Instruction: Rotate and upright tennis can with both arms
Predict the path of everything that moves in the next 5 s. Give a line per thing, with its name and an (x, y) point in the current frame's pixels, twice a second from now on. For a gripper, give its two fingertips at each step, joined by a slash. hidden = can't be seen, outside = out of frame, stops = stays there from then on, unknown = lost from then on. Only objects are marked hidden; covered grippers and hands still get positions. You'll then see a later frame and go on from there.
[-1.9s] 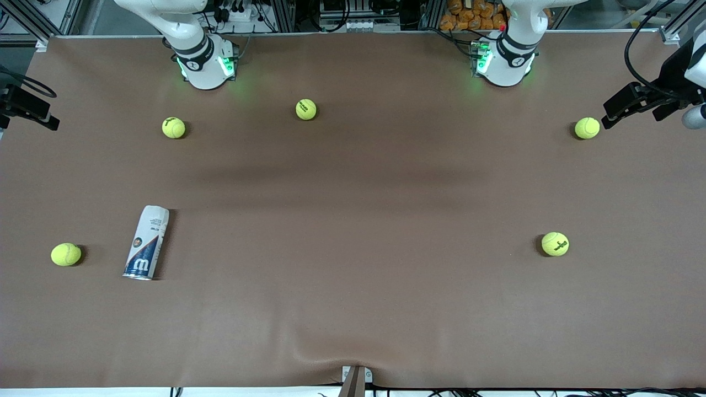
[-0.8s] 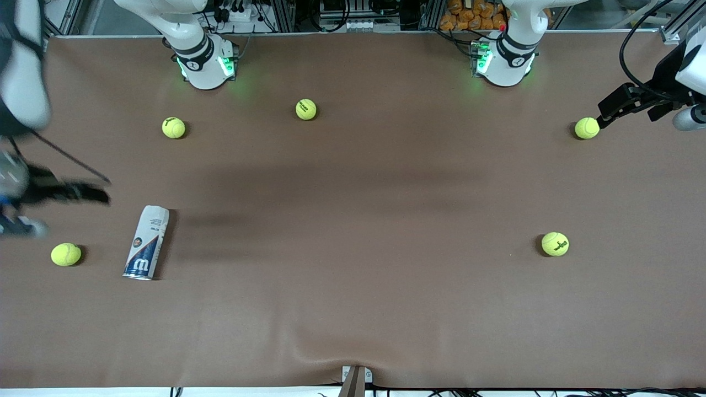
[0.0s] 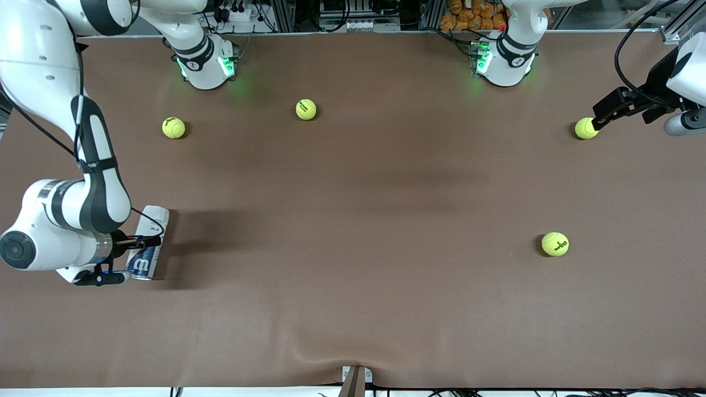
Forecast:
white and blue tennis can: (147, 243) (147, 243) (147, 243) (148, 245) (189, 247) (246, 249) (304, 244) (339, 221) (349, 197) (351, 179) (360, 158)
robot's right gripper: (129, 243)/(158, 241) (137, 238)/(164, 236) (140, 237)/(166, 235) (144, 239)/(166, 236) (156, 249)/(177, 240) (222, 247)/(239, 230) (290, 247)/(300, 222) (325, 234)/(329, 206) (333, 232)/(337, 202) (294, 242)/(306, 211) (185, 247)/(214, 225)

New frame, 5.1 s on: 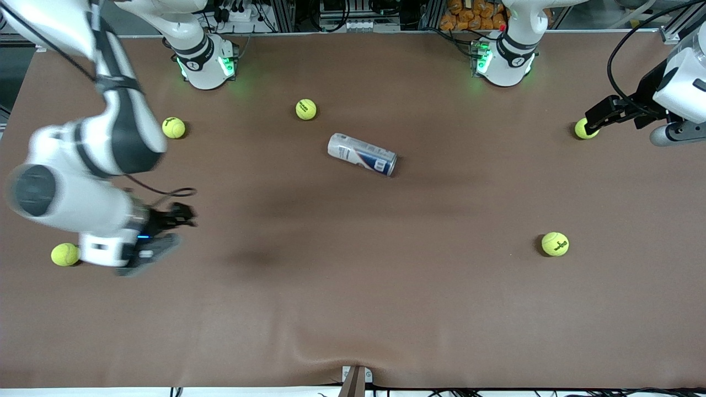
white and blue tennis can: (362, 154) (367, 143) (368, 141) (367, 143) stops
robot's left gripper: (588, 131)/(634, 125) (576, 134)/(621, 129) (541, 143)/(579, 141) (489, 160)/(518, 157) (445, 160)/(469, 159) (409, 167)/(429, 168) (394, 160)/(410, 164) (389, 159)/(402, 164) (387, 155)/(398, 160) (382, 151)/(389, 153) (380, 152)/(381, 152)
robot's right gripper: (159, 245)/(191, 224) (57, 197)/(100, 183) (16, 138)/(63, 134) (9, 124)/(54, 126) outside/(43, 117) outside/(38, 125) stops

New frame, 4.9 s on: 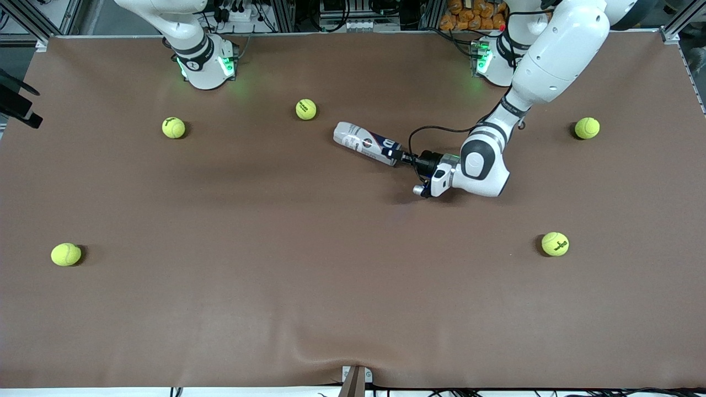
white and blue tennis can: (367, 143) (359, 156) (350, 169) (342, 173) (338, 173) (339, 168) (340, 163) (338, 159) (336, 160) (338, 163) (345, 168)
robot's left gripper: (382, 151)/(384, 152) (376, 157)/(376, 157) (370, 179)/(370, 179) (366, 190)/(366, 189) (366, 187)/(366, 187) (370, 181)/(371, 180) (366, 174)/(367, 174) (350, 166)/(351, 165) (335, 158)/(336, 158) (330, 153)/(332, 153) (331, 161)/(333, 160)

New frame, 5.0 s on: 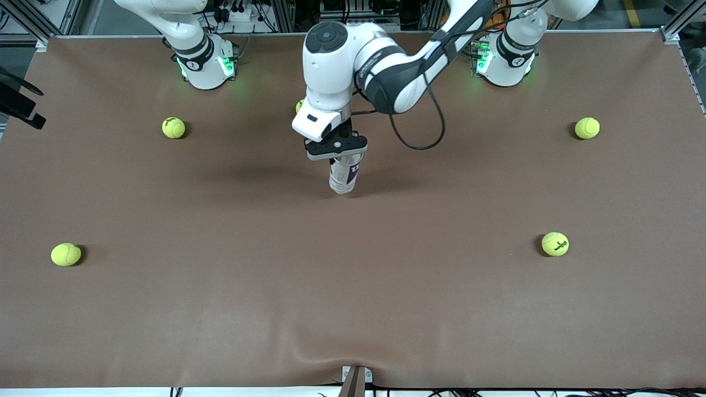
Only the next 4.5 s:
robot's left gripper: (331, 161)/(333, 161) (333, 167)/(337, 166) (323, 167)/(344, 164) (323, 157)/(358, 150) (392, 151)/(433, 140) (493, 138)/(541, 131) (552, 135)/(597, 130) (564, 129)/(610, 125) (601, 130)/(648, 125) (601, 130)/(648, 125)
robot's right gripper: outside/(42, 126) outside/(42, 126) outside/(42, 126) outside/(42, 126) (0, 121)/(46, 127) (10, 127)/(59, 130) stops

